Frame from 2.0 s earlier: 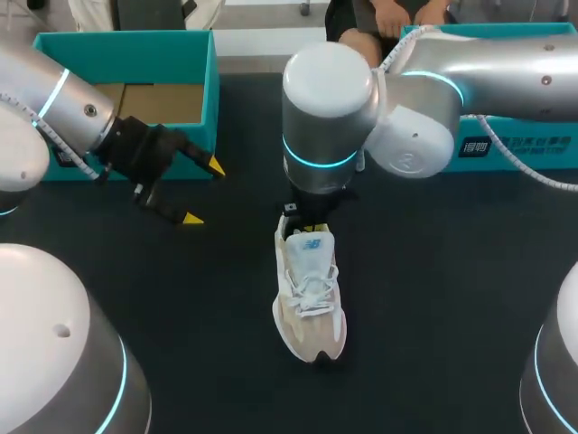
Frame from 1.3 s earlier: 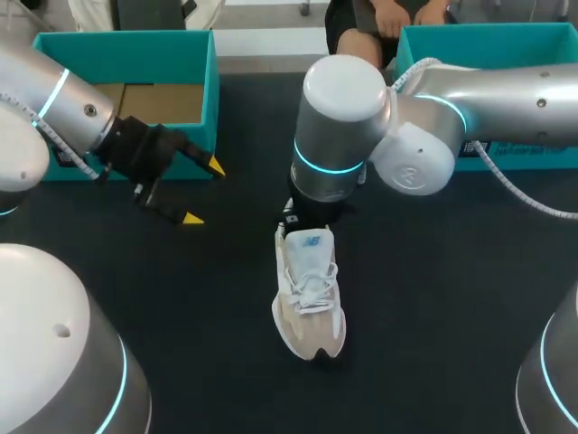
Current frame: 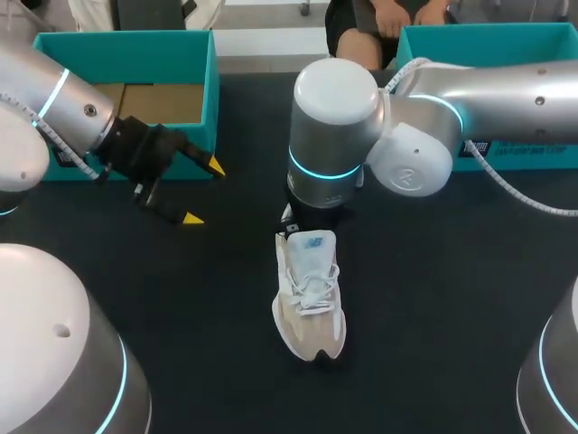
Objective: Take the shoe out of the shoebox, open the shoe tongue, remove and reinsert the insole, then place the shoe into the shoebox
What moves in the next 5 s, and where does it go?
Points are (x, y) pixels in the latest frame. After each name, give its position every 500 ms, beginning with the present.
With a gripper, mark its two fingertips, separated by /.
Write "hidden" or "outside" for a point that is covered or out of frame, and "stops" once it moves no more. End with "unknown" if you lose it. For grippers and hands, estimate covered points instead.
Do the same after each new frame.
robot's right gripper: (308, 255)/(308, 255) (309, 249)/(309, 249) (310, 252)/(310, 252) (315, 255)/(315, 255) (310, 261)/(310, 261) (293, 261)/(316, 259) (280, 258)/(328, 255) (272, 250)/(323, 249) (269, 257)/(321, 255) (300, 262)/(314, 261) (301, 240)/(321, 236)

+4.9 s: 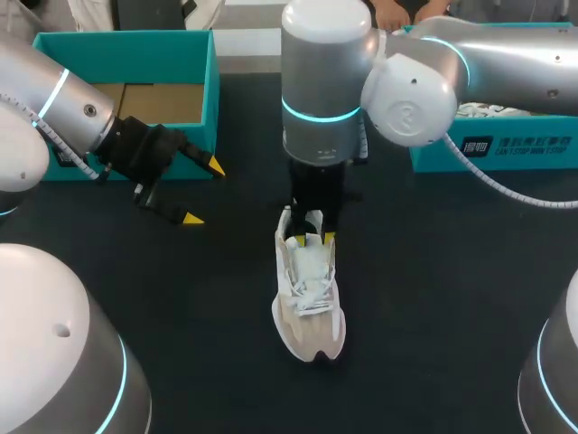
beige and white sneaker: (309, 280) (309, 280) (309, 280) (309, 280) (309, 280) (318, 271) (342, 204) (361, 152) (392, 131) (463, 92) (524, 61)
robot's right gripper: (304, 249)/(321, 247) (291, 214)/(324, 195) (289, 221)/(314, 185) (301, 228)/(302, 189) (309, 233)/(307, 202) (310, 223)/(311, 216) (320, 156)/(320, 149) (351, 91)/(351, 83) (352, 90)/(353, 82) (437, 53)/(437, 47) (509, 28)/(508, 22)

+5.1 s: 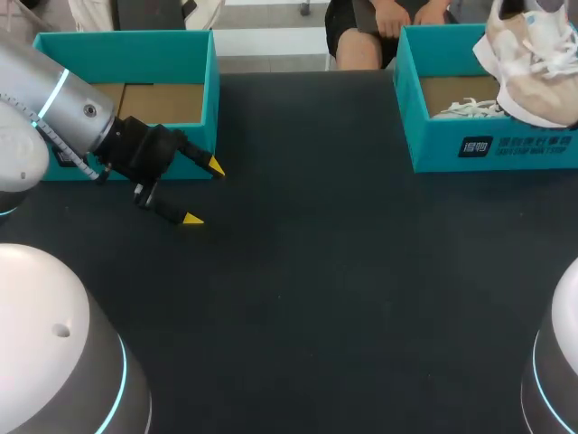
beige and white sneaker: (533, 56) (538, 52) (531, 40) (523, 28) (513, 20) (504, 17) (500, 22) (500, 30) (500, 43) (499, 58) (494, 70)
robot's right gripper: (510, 27)/(509, 21) (514, 24)/(514, 18) (550, 7)/(551, 1) outside (570, 1)/outside (569, 12)/(576, 11) (574, 20)/outside (573, 20)/outside (568, 48)/(576, 48) (565, 61)/(573, 60) (554, 73)/(561, 73)

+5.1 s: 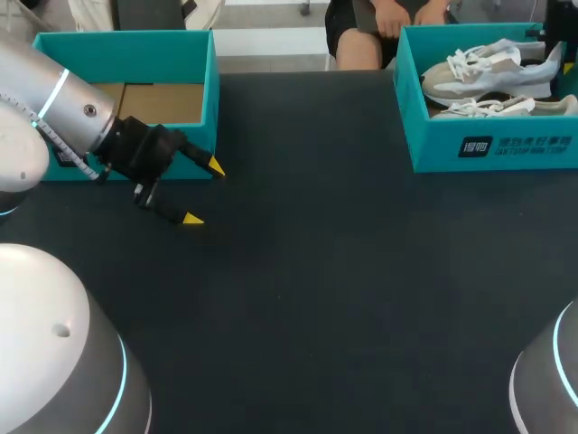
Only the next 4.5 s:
robot's left gripper: (220, 182)/(202, 224) (220, 182)/(202, 224) (220, 182)/(202, 224) (220, 182)/(202, 224) (220, 182)/(202, 224) (206, 163)/(197, 204) (174, 140)/(183, 171) (165, 151)/(189, 170) (135, 136)/(168, 141) (113, 125)/(155, 125)
robot's right gripper: (553, 76)/(561, 76) (548, 85)/(555, 86) (535, 77)/(565, 78) (526, 60)/(568, 62) (514, 61)/(560, 62) (513, 67)/(558, 70) (503, 79)/(550, 81) (500, 95)/(549, 97) (506, 105)/(556, 108) (515, 106)/(566, 108)

